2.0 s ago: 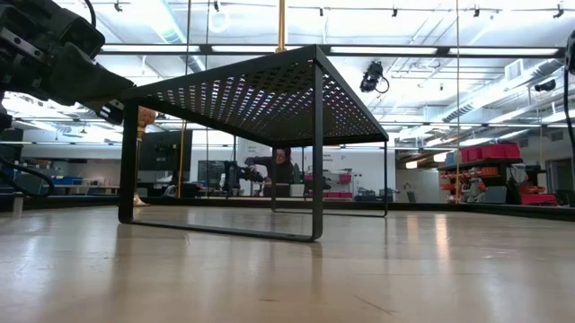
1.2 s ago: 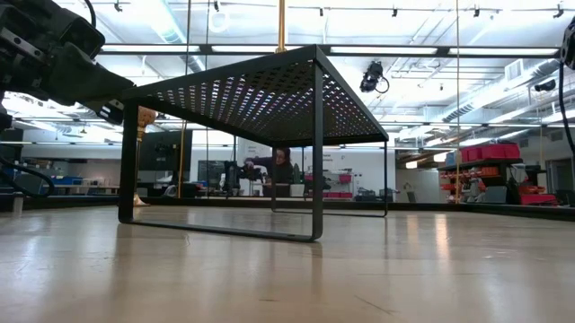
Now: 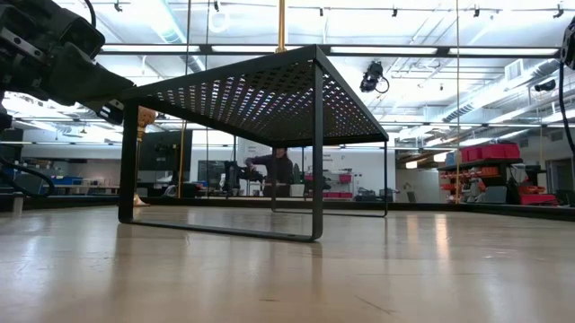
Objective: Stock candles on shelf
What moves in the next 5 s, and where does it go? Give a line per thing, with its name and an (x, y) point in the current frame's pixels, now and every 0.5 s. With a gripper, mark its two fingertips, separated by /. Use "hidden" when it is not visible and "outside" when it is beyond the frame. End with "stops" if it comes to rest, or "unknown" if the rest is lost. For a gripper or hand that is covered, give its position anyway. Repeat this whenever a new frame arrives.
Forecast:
gold candlestick: hidden hidden hidden hidden hidden hidden hidden (447, 13) (407, 19) (342, 27) (285, 35)

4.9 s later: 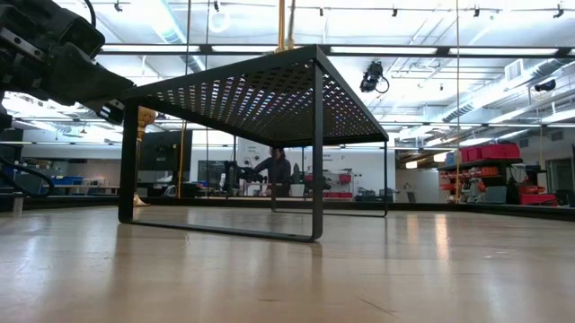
gold candlestick: (290, 34) (269, 36) (257, 34) (250, 32) (241, 38) (240, 39) (241, 40) (243, 40) (244, 40) (252, 40) (249, 40)

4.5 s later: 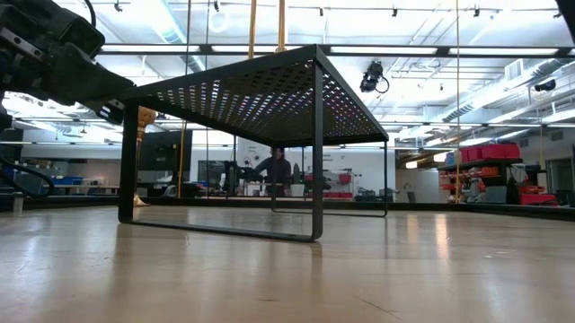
gold candlestick: (252, 40) (249, 40) (255, 40) (249, 39) (240, 36) (252, 36) (266, 38) stops

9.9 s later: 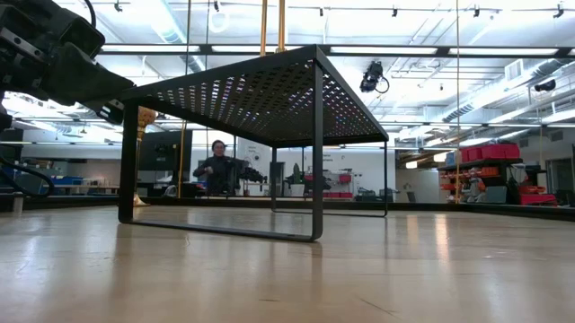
robot's right gripper: outside outside (411, 10)/(395, 40) (435, 39)/(415, 66) (441, 53)/(421, 75) (444, 48)/(424, 70) (420, 19)/(403, 45) (365, 49)/(363, 68) (338, 87)/(344, 100) (321, 45)/(331, 65) (304, 77)/(317, 92)

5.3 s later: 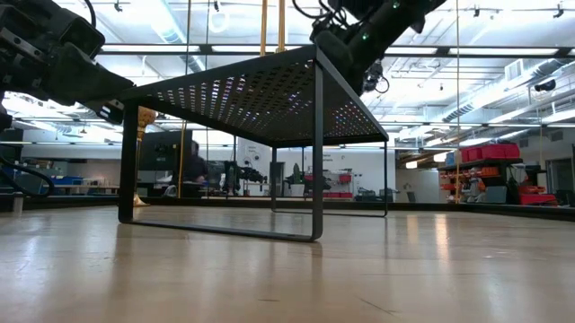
dark jar candle: (318, 119) (318, 119) (319, 119) (327, 110) (344, 104) (361, 118) stops
robot's right gripper: (300, 101)/(313, 112) (301, 115)/(313, 123) (307, 120)/(316, 126) (318, 119)/(326, 124) (337, 102)/(342, 110) (350, 118)/(354, 124) (352, 119)/(356, 125) (359, 111)/(361, 123) (341, 64)/(349, 76) (309, 54)/(313, 67) (287, 71)/(290, 85)

